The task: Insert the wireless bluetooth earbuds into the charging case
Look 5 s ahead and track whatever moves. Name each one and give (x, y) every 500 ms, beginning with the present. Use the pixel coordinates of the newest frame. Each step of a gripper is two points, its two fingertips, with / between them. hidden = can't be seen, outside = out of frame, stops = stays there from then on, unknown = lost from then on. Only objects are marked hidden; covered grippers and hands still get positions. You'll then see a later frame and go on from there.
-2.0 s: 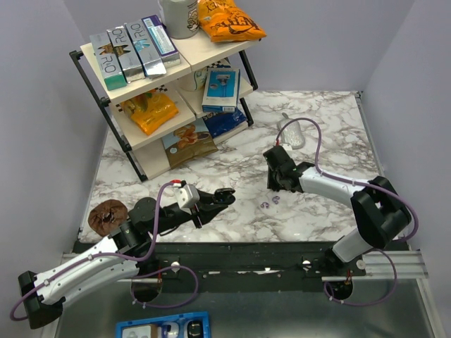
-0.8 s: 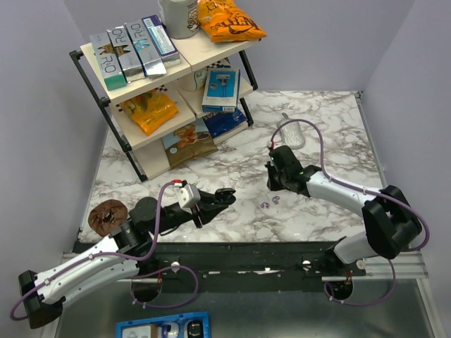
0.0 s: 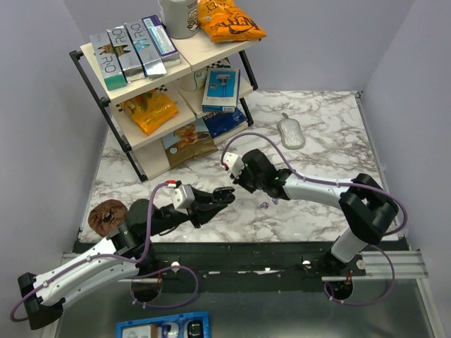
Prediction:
robot's right gripper: (240, 182)/(240, 181) (235, 184)/(237, 181) (235, 185)/(239, 178) (225, 166)/(231, 165) (232, 181)/(240, 181) (233, 182)/(240, 183) (233, 180)/(240, 181) (231, 176)/(238, 177) (233, 179)/(240, 180) (235, 181)/(239, 181) (240, 182)/(244, 182)

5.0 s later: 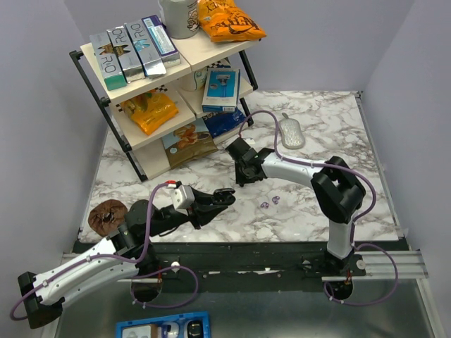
black charging case: (224, 196) (224, 196) (224, 196) (231, 200) (250, 211) (254, 219) stops
black earbud: (242, 185) (248, 187) hidden (268, 186) (265, 206) (264, 214) hidden hidden hidden hidden hidden
robot's left gripper: (225, 199)/(228, 205) (225, 199)/(228, 205) (225, 199)/(228, 205) (231, 203)/(234, 209) (250, 213)/(249, 220) (253, 223)/(251, 229) stops
robot's right gripper: (240, 182)/(244, 182) (249, 183)/(250, 183) (261, 170)/(261, 170) (270, 187)/(270, 187) (268, 206)/(268, 206) (265, 215)/(265, 215) (259, 221)/(259, 221) (254, 219)/(254, 219) (250, 216)/(250, 216) stops

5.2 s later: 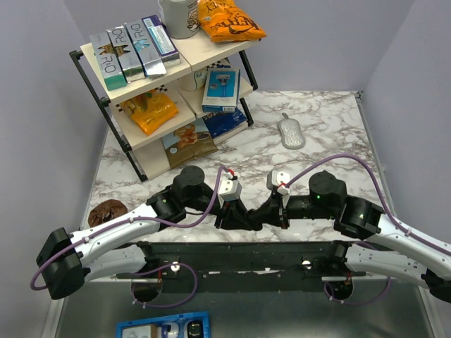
robot's right gripper: (251, 217)/(251, 217) (250, 216)/(250, 216) (251, 214)/(251, 214) (251, 215)/(252, 211) (255, 208)/(257, 201) (262, 216)/(263, 211) (262, 222)/(263, 217) (262, 220)/(263, 214) (260, 219)/(261, 218) stops

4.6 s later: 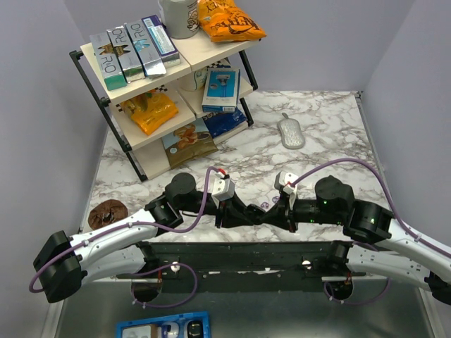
robot's right gripper: (260, 219)/(260, 219) (262, 218)/(262, 218) (264, 216)/(264, 216) (264, 214)/(264, 214) (267, 214)/(267, 214) (266, 216)/(266, 216) (265, 216)/(265, 216) (264, 217)/(264, 217) (264, 220)/(265, 214) (274, 204)/(277, 197) (261, 200)/(266, 194)

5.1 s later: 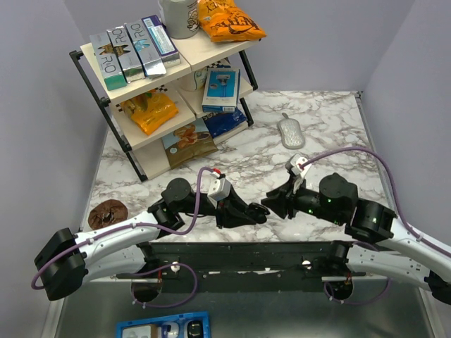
black charging case: (258, 213) (257, 215) (256, 197) (254, 171) (249, 164) stops
robot's left gripper: (258, 215)/(257, 221) (258, 214)/(258, 221) (252, 192)/(255, 195) (255, 169)/(259, 169) (249, 162)/(254, 162) (244, 166)/(251, 165) (226, 168)/(235, 167) (191, 188)/(213, 189) (187, 198)/(209, 199) (197, 204)/(217, 212) (201, 206)/(220, 216)
robot's right gripper: (261, 200)/(266, 194) (259, 207)/(263, 201) (268, 188)/(278, 183) (269, 185)/(279, 182) (274, 184)/(284, 181) (277, 184)/(287, 182) (277, 186)/(287, 184) (266, 193)/(276, 190) (265, 198)/(274, 194) stops

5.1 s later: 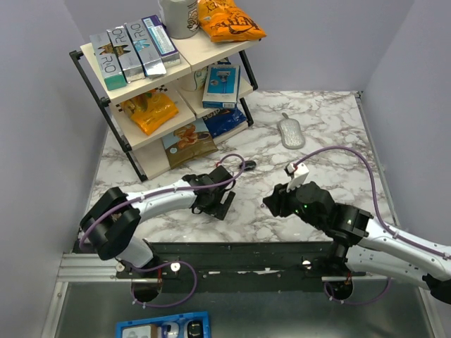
lavender charging case: hidden hidden hidden hidden (236, 196) (242, 203) (245, 207) (243, 204) stops
robot's left gripper: (201, 206)/(221, 216) (201, 205)/(220, 215) (204, 206)/(218, 214) (206, 204)/(220, 211) (232, 192)/(245, 202) (240, 198)/(250, 212) (244, 200)/(253, 216) (242, 198)/(252, 214) (242, 196)/(252, 212) (240, 194)/(250, 210) (235, 192)/(249, 214)
robot's right gripper: (264, 199)/(273, 195) (265, 198)/(274, 194) (265, 198)/(274, 194) (266, 198)/(275, 194) (271, 185)/(281, 182) (262, 194)/(277, 187) (249, 205)/(263, 196) (243, 208)/(257, 199) (239, 206)/(249, 200) (239, 205)/(244, 202) (244, 208)/(248, 203)

